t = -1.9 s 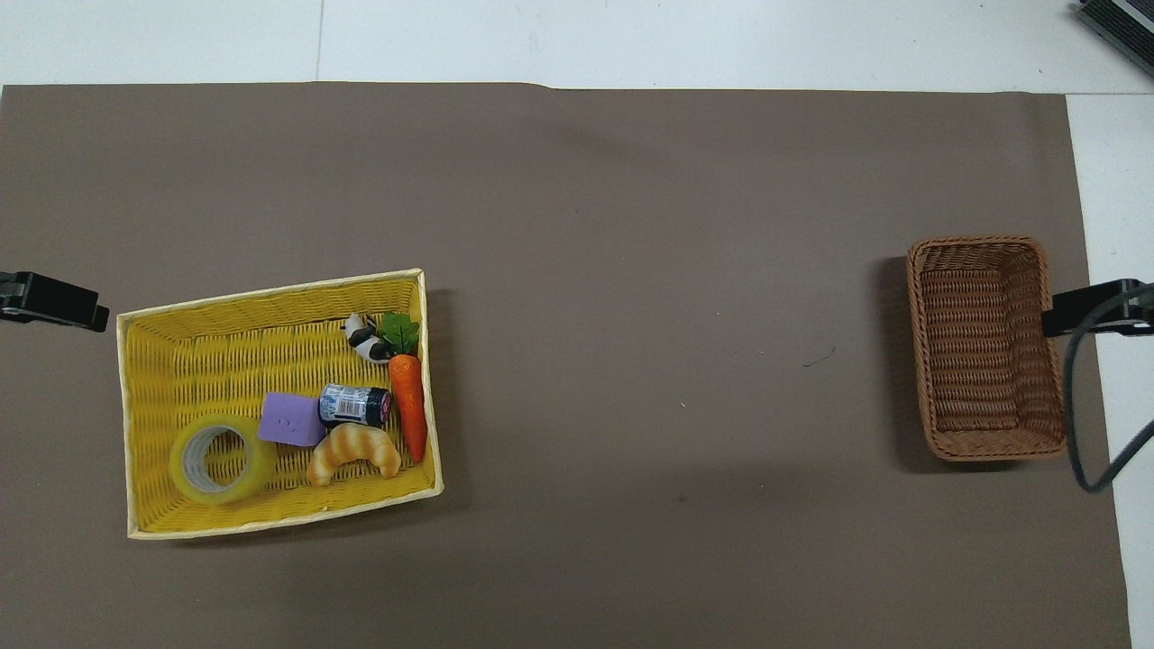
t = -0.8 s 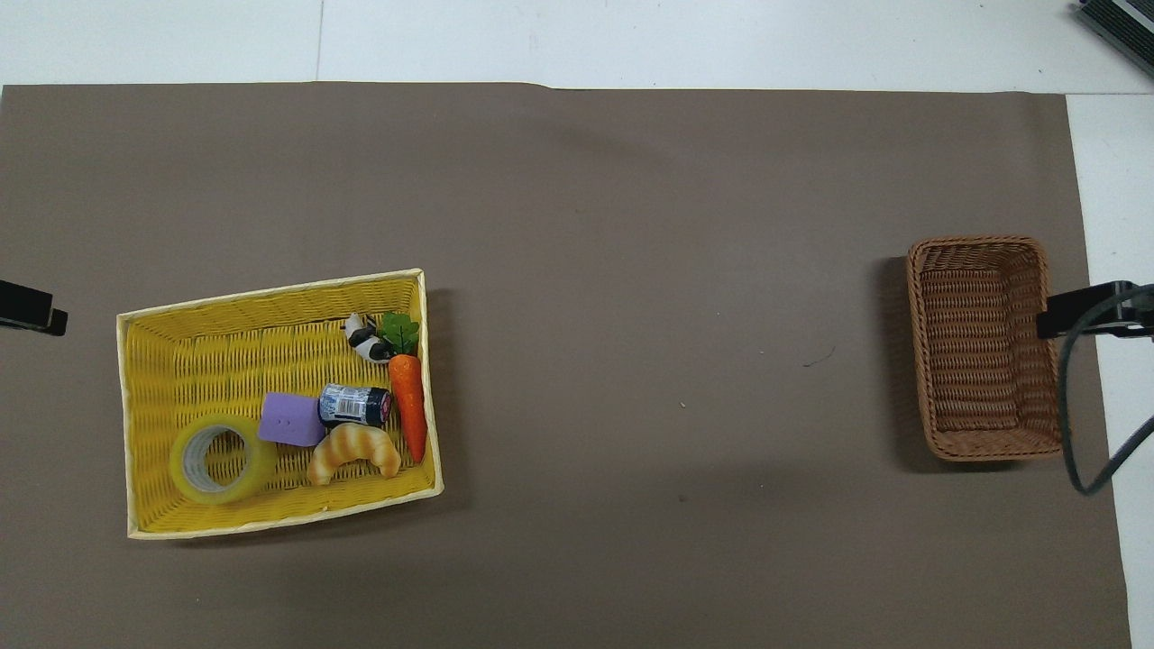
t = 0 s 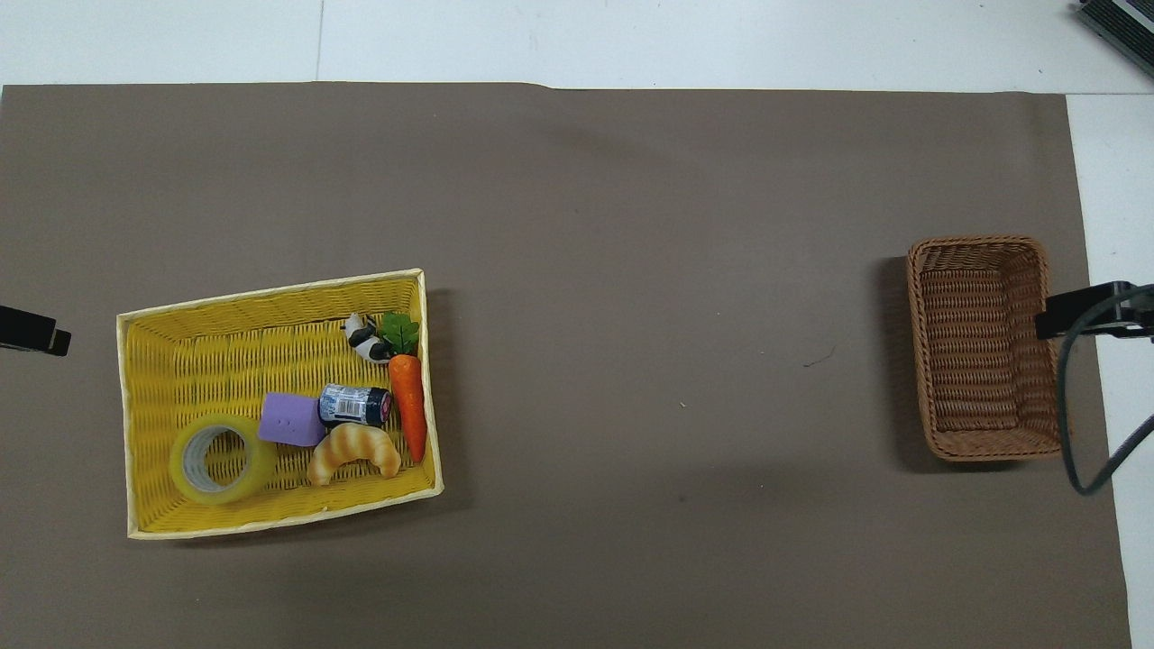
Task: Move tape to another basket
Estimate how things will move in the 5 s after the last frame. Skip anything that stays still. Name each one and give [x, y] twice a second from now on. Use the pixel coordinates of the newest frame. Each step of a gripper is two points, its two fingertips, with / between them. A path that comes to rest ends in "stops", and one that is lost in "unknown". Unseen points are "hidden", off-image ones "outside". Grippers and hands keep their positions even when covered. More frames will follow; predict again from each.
yellow tape roll: [222, 458] [222, 458] [222, 458] [222, 458] [222, 458] [222, 458] [222, 458] [222, 458] [218, 462] [205, 462] [147, 433]
robot's left gripper: [56, 341]/outside [73, 353]/outside [79, 362]/outside [101, 368]/[17, 357] [161, 395]/[97, 385] [230, 428]/[181, 417] [240, 432]/[195, 420] [211, 446]/[167, 427] [194, 449]/[180, 443] [158, 443]/[144, 438] [84, 401]/[66, 399]

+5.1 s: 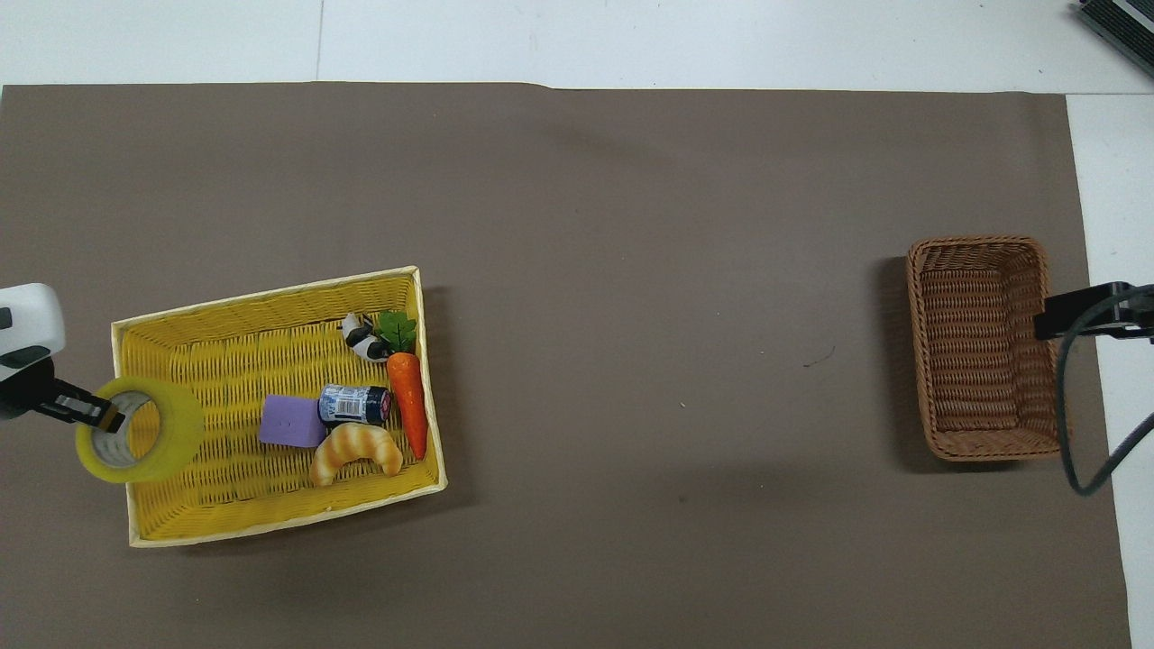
yellow tape roll: [139, 429] [102, 340] [238, 326] [415, 326] [561, 326] [612, 339] [653, 345] [678, 344] [699, 337] [806, 332] [965, 326]
robot's left gripper: [78, 395]/[59, 393] [63, 348]/[41, 352] [199, 337]/[180, 343] [387, 340]/[372, 345] [532, 335]/[517, 341] [591, 351]/[575, 357] [635, 354]/[619, 359] [644, 348]/[613, 357] [602, 319]/[533, 361] [444, 299]/[373, 338] [274, 290]/[194, 312]
robot's right gripper: [1138, 330]/[1033, 326] [1119, 327]/[1015, 327] [963, 313]/[878, 307] [794, 347]/[724, 333] [699, 347]/[638, 326] [692, 349]/[633, 332] [694, 349]/[642, 336] [668, 346]/[656, 343] [665, 342]/[665, 342] [760, 324]/[760, 324] [961, 324]/[961, 324]

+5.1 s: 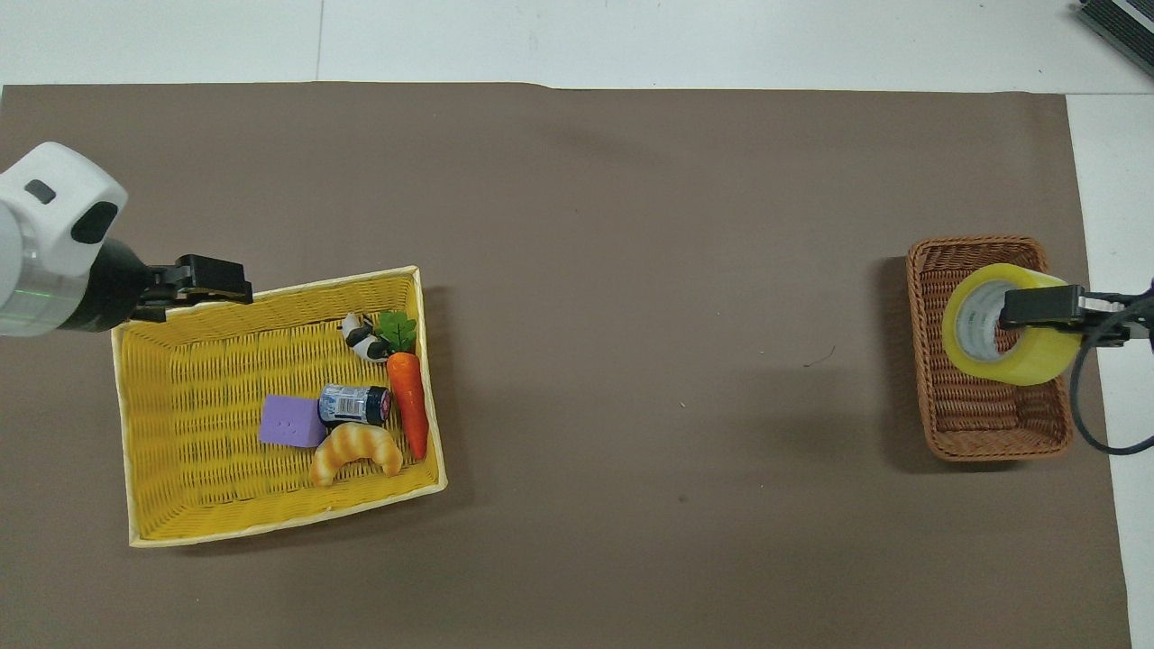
yellow tape roll: [1010, 324] [1060, 329] [1046, 323] [1020, 317] [1003, 321] [970, 332] stops
robot's left gripper: [220, 294]/[138, 308] [146, 306]/[47, 301] [142, 293]/[43, 286] [95, 285]/outside [92, 287]/outside stops
robot's right gripper: [984, 317]/[984, 317] [1023, 328]/[1023, 328] [1018, 320]/[1018, 320] [982, 322]/[982, 322] [982, 322]/[962, 329] [983, 317]/[919, 331] [1007, 298]/[933, 299] [979, 312]/[896, 301] [939, 308]/[850, 289] [1070, 312]/[967, 286] [1104, 328]/[1001, 315]

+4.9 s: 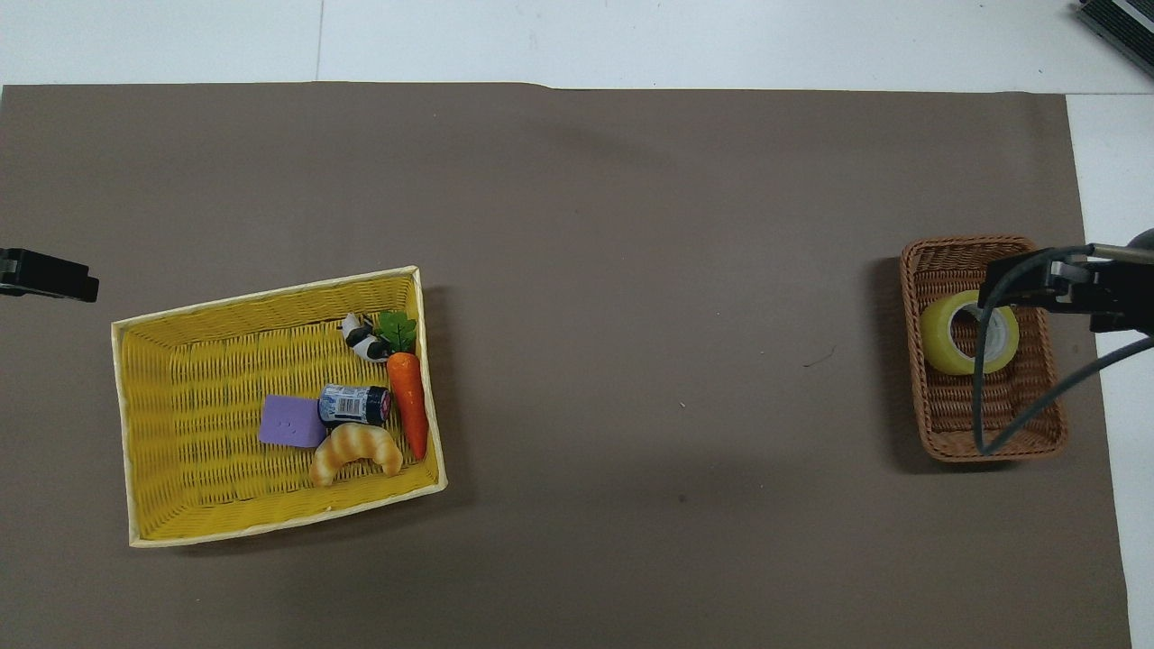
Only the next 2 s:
robot's right gripper: [1095, 323]/[991, 310] outside/[1059, 323] [1152, 337]/[1048, 323] outside/[1054, 334] [1152, 341]/[1047, 336]

